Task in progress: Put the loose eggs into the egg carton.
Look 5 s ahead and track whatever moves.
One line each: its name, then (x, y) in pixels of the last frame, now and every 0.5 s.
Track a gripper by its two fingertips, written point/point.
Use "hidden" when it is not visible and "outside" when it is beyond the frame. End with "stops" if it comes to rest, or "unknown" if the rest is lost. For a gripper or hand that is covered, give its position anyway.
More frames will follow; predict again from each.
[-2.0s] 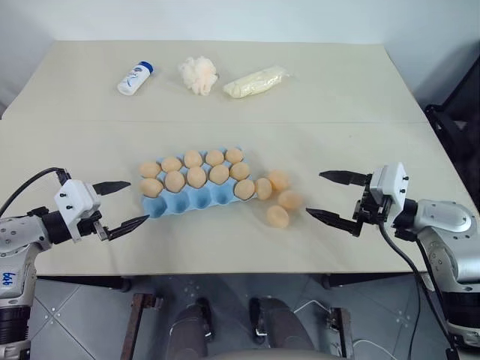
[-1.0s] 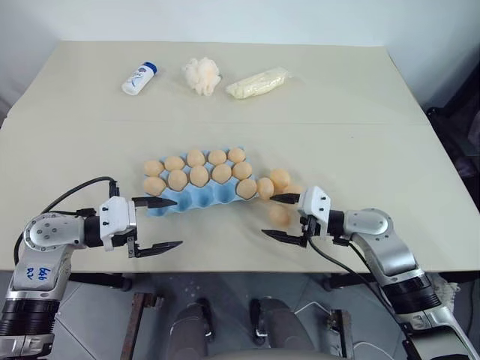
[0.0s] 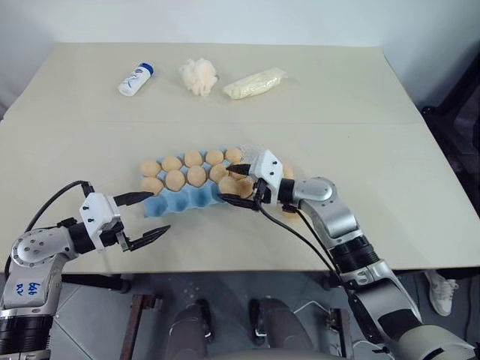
brown egg: (229, 186) (227, 193) (222, 192) (225, 192) (224, 192) (221, 192) (223, 193) (219, 193) stops
brown egg: (290, 209) (304, 219) (296, 209) (297, 206) (286, 203) (244, 191) (209, 194) (198, 195) stops
brown egg: (284, 173) (286, 175) (282, 174) (283, 174) (282, 174) (279, 174) (283, 175) (279, 174) (279, 173) (285, 169) (273, 157)
left gripper: (155, 193)/(171, 225) (170, 195)/(185, 227) (193, 196)/(203, 230) (186, 199)/(198, 233) (173, 198)/(186, 230) (150, 192)/(169, 221) (147, 193)/(168, 221) (176, 189)/(191, 219) (182, 188)/(196, 219) (177, 191)/(193, 221) (145, 181)/(168, 209)
right gripper: (226, 167)/(217, 195) (282, 173)/(269, 207) (329, 209)/(313, 237) (300, 198)/(288, 219) (268, 191)/(263, 208) (233, 175)/(227, 200) (223, 165)/(215, 200) (298, 175)/(280, 204) (298, 155)/(278, 178) (286, 155)/(266, 170) (267, 148)/(257, 160)

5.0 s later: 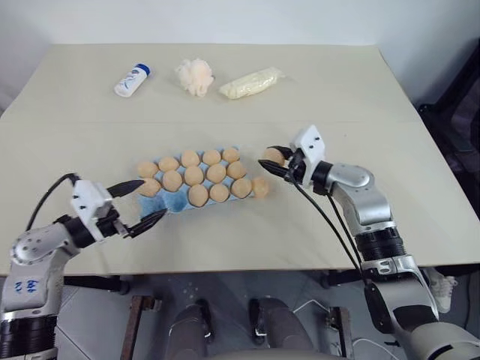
brown egg: (198, 196) hidden (192, 199) (195, 196) (198, 195) (202, 193) (202, 193) (194, 195) hidden (188, 198) (189, 196)
brown egg: (273, 157) (213, 182) (169, 202) (173, 202) (177, 200) (180, 200) (180, 200) (173, 202) hidden (166, 205) (167, 204)
brown egg: (259, 187) hidden hidden (257, 187) (260, 187) (263, 187) (269, 192) (253, 191) (151, 196) (152, 189) (142, 209)
left gripper: (145, 181)/(168, 209) (128, 192)/(152, 218) (117, 200)/(143, 223) (164, 188)/(184, 218) (190, 186)/(205, 217) (181, 190)/(199, 220) (174, 191)/(193, 220) (139, 194)/(162, 219) (95, 211)/(125, 230) (103, 204)/(134, 223) (111, 200)/(139, 220)
right gripper: (267, 148)/(257, 160) (205, 169)/(196, 190) (159, 177)/(149, 213) (257, 169)/(242, 201) (306, 181)/(289, 207) (264, 175)/(256, 202) (255, 183)/(251, 197) (235, 182)/(233, 200) (133, 190)/(131, 210) (149, 174)/(143, 204) (126, 149)/(121, 193)

